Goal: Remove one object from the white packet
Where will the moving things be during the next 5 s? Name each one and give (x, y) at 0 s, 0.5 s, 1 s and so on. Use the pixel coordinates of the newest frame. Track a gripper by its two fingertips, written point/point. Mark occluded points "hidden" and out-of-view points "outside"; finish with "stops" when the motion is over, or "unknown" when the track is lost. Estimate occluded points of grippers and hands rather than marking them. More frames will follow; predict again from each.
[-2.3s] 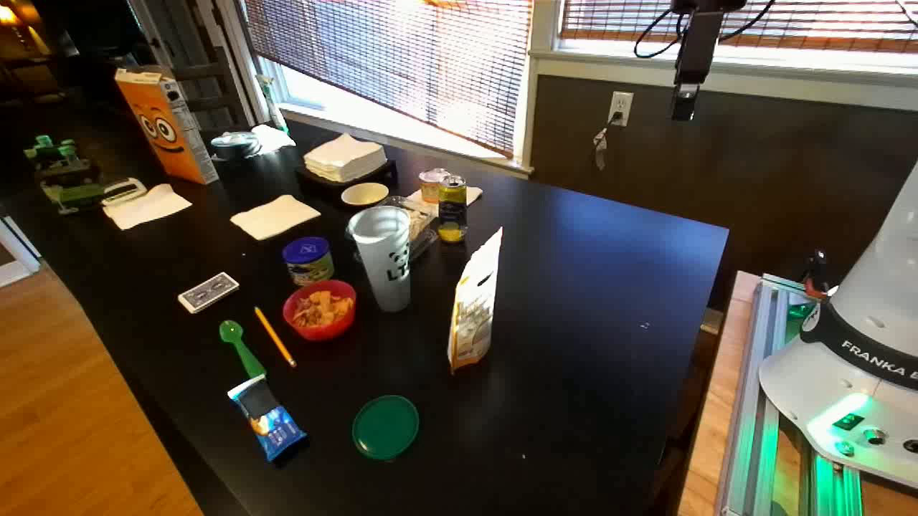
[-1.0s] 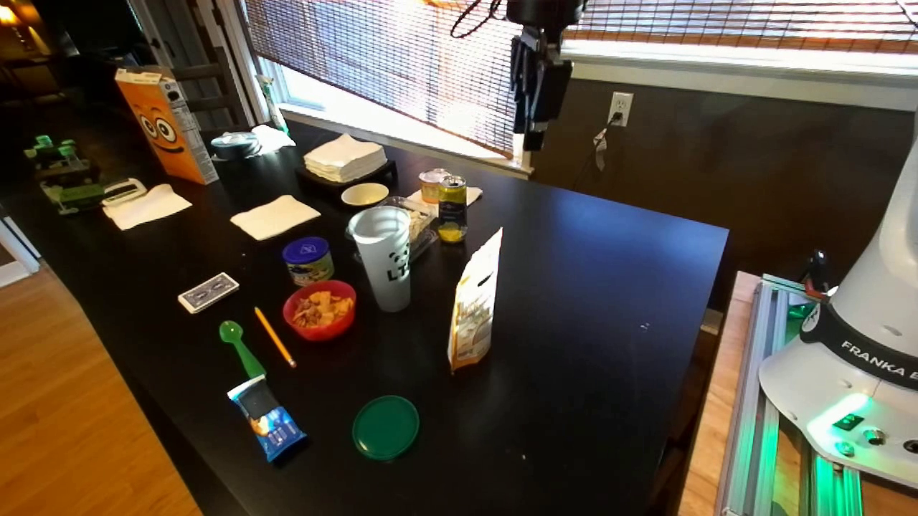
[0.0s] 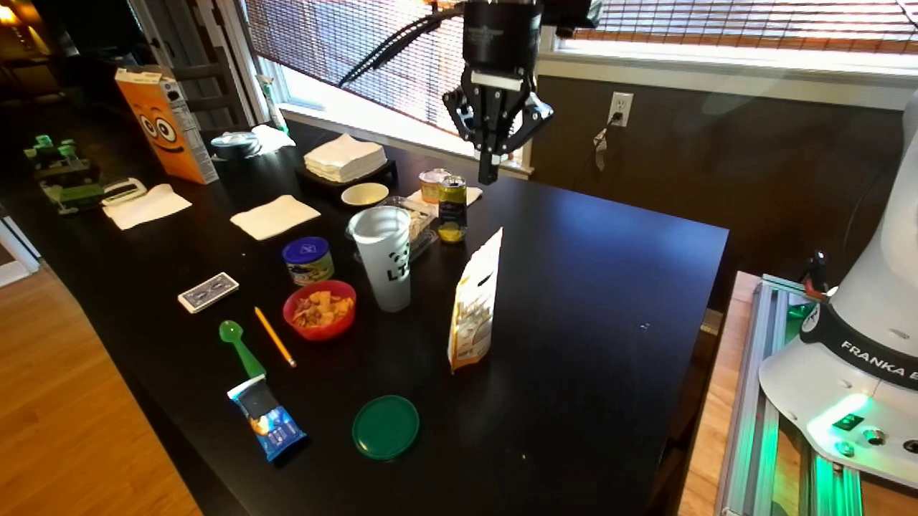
gripper: (487, 179)/(488, 180) (494, 196)/(494, 196) (490, 225)/(491, 225) (485, 241)/(486, 241) (485, 247)/(486, 247) (482, 252)/(483, 252) (479, 250)/(480, 250) (474, 256)/(475, 256) (464, 256)/(468, 256) (447, 254)/(484, 259) (435, 258)/(496, 264)

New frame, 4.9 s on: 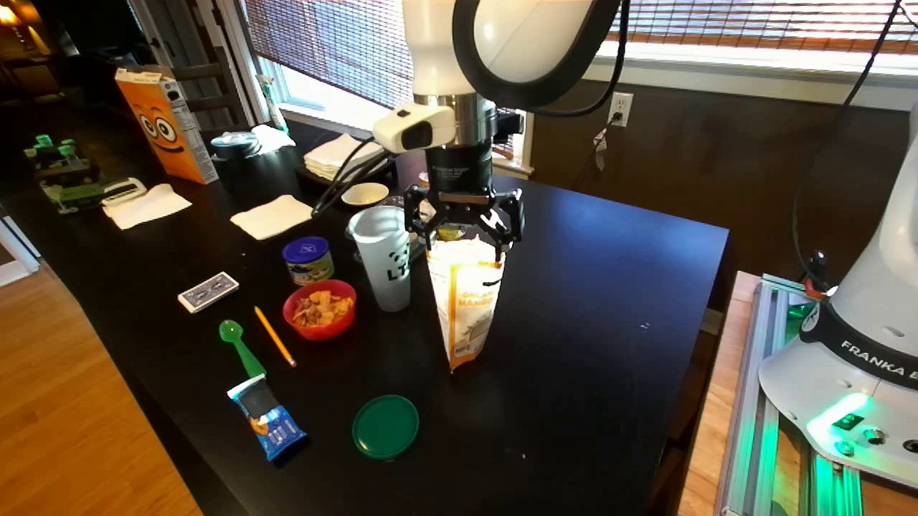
orange dried mango slice: hidden hidden hidden hidden hidden hidden (469, 241) (506, 210) (541, 198) (549, 235) (539, 269)
gripper: (436, 257)/(496, 264) (440, 263)/(491, 269) (443, 265)/(497, 271) (455, 272)/(492, 275) (472, 276)/(479, 276) (468, 261)/(474, 261) (470, 222)/(476, 223) (488, 187)/(495, 188) (553, 178)/(559, 180) (557, 226)/(560, 229) (546, 262)/(548, 265)

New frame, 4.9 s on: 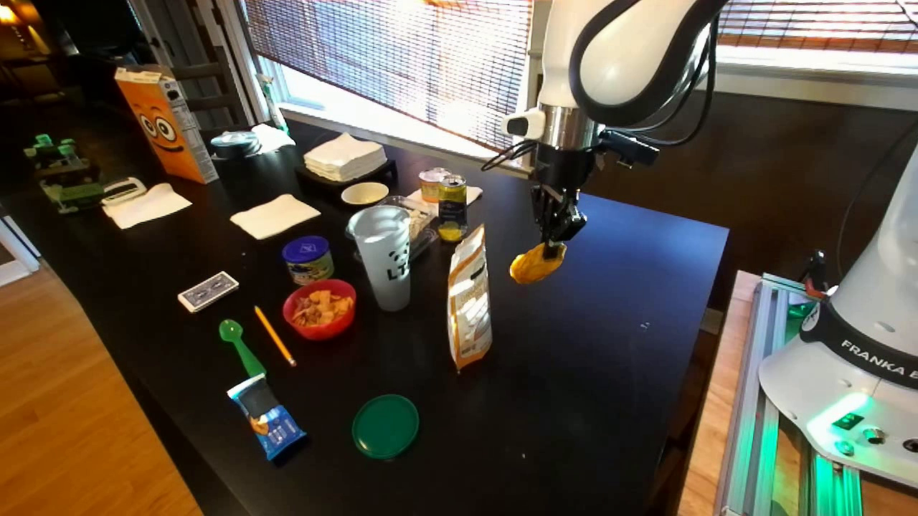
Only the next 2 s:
orange dried mango slice: (538, 262) (542, 289) (561, 296) stops
gripper: (547, 253)/(549, 256) (548, 274)/(551, 279) (546, 228)/(556, 249) (580, 180)/(582, 205) (598, 159)/(596, 183)

